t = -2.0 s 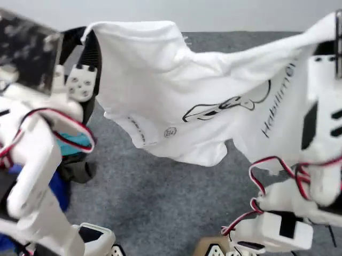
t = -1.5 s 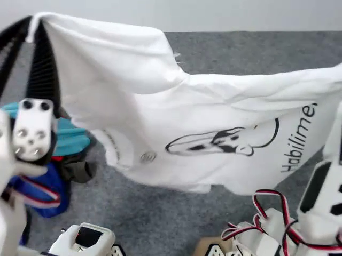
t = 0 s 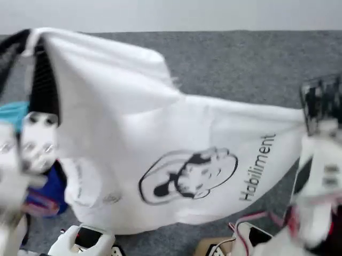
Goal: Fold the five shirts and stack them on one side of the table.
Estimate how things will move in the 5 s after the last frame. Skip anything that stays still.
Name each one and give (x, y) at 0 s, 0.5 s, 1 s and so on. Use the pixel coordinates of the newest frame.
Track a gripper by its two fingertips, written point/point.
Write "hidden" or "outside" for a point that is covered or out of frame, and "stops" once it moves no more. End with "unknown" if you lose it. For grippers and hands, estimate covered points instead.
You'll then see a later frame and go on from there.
white printed T-shirt: (163, 141) (182, 125) (188, 117) (186, 121) (185, 124) (183, 128) (182, 132) (182, 137) (182, 143) (183, 148) (183, 148)
left gripper: (29, 30)/(38, 35) (82, 19)/(88, 19) (108, 9)/(113, 9) (110, 23)/(115, 23) (112, 37)/(117, 38) (114, 51)/(119, 53) (118, 68)/(123, 69) (122, 84)/(126, 85) (128, 117)/(133, 118) (139, 155)/(143, 157) (131, 173)/(136, 175)
right gripper: (308, 115)/(314, 115) (295, 91)/(300, 90) (286, 69)/(292, 68) (278, 73)/(283, 72) (269, 77)/(274, 76) (261, 82)/(266, 81) (259, 93)/(264, 92) (258, 105)/(263, 104) (255, 123)/(260, 122) (259, 138)/(263, 137) (262, 145)/(267, 143)

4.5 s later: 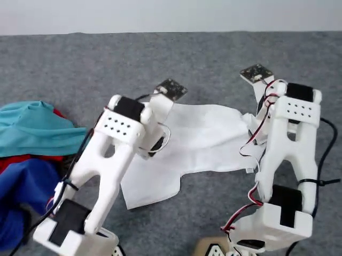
left gripper: (139, 155)/(143, 157) (131, 173)/(136, 175) (128, 186)/(132, 189) (127, 187)/(139, 195) (119, 175)/(134, 182) (131, 166)/(146, 175) (138, 170)/(151, 180) (144, 173)/(156, 184) (148, 179)/(158, 190) (154, 174)/(166, 184) (151, 171)/(164, 181)
right gripper: (259, 138)/(263, 137) (262, 145)/(267, 143) (262, 146)/(267, 145) (262, 150)/(271, 146) (264, 142)/(276, 138) (271, 140)/(283, 136) (271, 143)/(283, 139) stops

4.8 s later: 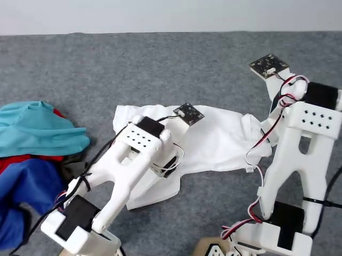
left gripper: (151, 169)/(164, 178) (152, 176)/(164, 186) (147, 183)/(156, 193) (139, 190)/(147, 200) (146, 189)/(154, 199) (149, 173)/(159, 182) (136, 145)/(150, 150) (135, 135)/(149, 139) (136, 130)/(150, 134) (137, 124)/(151, 129) (140, 123)/(154, 127)
right gripper: (270, 146)/(283, 141) (270, 146)/(283, 141) (270, 146)/(283, 141) (270, 146)/(283, 141) (270, 146)/(283, 141) (264, 143)/(277, 140) (249, 137)/(262, 136) (245, 134)/(257, 133) (243, 131)/(255, 130) (241, 128)/(253, 127) (250, 125)/(262, 124)

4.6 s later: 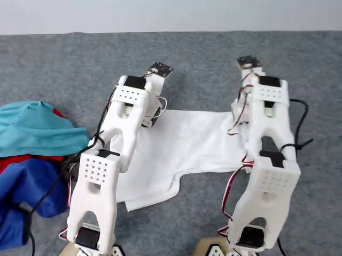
left gripper: (137, 123)/(151, 127) (140, 123)/(154, 127) (143, 122)/(157, 126) (137, 121)/(150, 125) (92, 119)/(106, 119) (48, 116)/(62, 113) (10, 117)/(24, 111) (1, 127)/(13, 121) (1, 127)/(13, 121) (1, 127)/(13, 121) (2, 130)/(16, 124)
right gripper: (240, 127)/(253, 127) (252, 124)/(264, 124) (263, 121)/(276, 121) (269, 121)/(281, 120) (250, 134)/(261, 130) (231, 147)/(241, 140) (211, 163)/(218, 154) (188, 191)/(188, 180) (173, 205)/(172, 194) (168, 205)/(166, 197) (165, 189)/(164, 186)

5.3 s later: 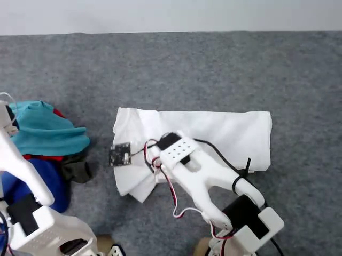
white printed T-shirt: (185, 146) (189, 141) (192, 137) (192, 138) (192, 139) (192, 139) (192, 139) (192, 139) (193, 139) (198, 139) (213, 141)
left gripper: (5, 134)/(19, 129) (6, 134)/(19, 129) (6, 135)/(19, 130) (6, 135)/(19, 130) (6, 135)/(19, 130) (15, 128)/(29, 124) (26, 125)/(41, 121) (34, 127)/(48, 124) stops
right gripper: (166, 177)/(165, 173) (166, 159)/(166, 156) (163, 146)/(164, 142) (149, 150)/(150, 145) (135, 154)/(136, 148) (167, 139)/(173, 134) (213, 126)/(223, 123) (243, 132)/(256, 130) (245, 144)/(257, 143) (255, 145)/(259, 145) (271, 146)/(275, 145)

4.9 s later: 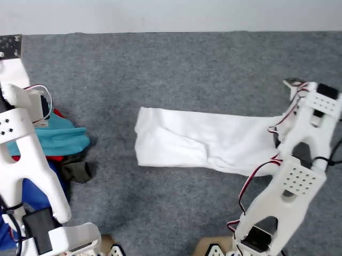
white printed T-shirt: (215, 141) (204, 141) (192, 140) (178, 139) (177, 140) (175, 142) (173, 143) stops
left gripper: (35, 127)/(49, 124) (35, 127)/(49, 124) (35, 127)/(49, 124) (35, 127)/(49, 124) (39, 128)/(53, 124) (43, 128)/(57, 125) (46, 129)/(61, 126) (25, 132)/(40, 127) (15, 134)/(29, 128) stops
right gripper: (278, 148)/(282, 147) (244, 138)/(248, 137) (209, 133)/(213, 131) (172, 137)/(176, 133) (169, 136)/(175, 131) (166, 135)/(173, 128) (162, 134)/(172, 126) (142, 149)/(150, 140) (147, 144)/(154, 135) (152, 155)/(158, 145) (157, 158)/(164, 148)

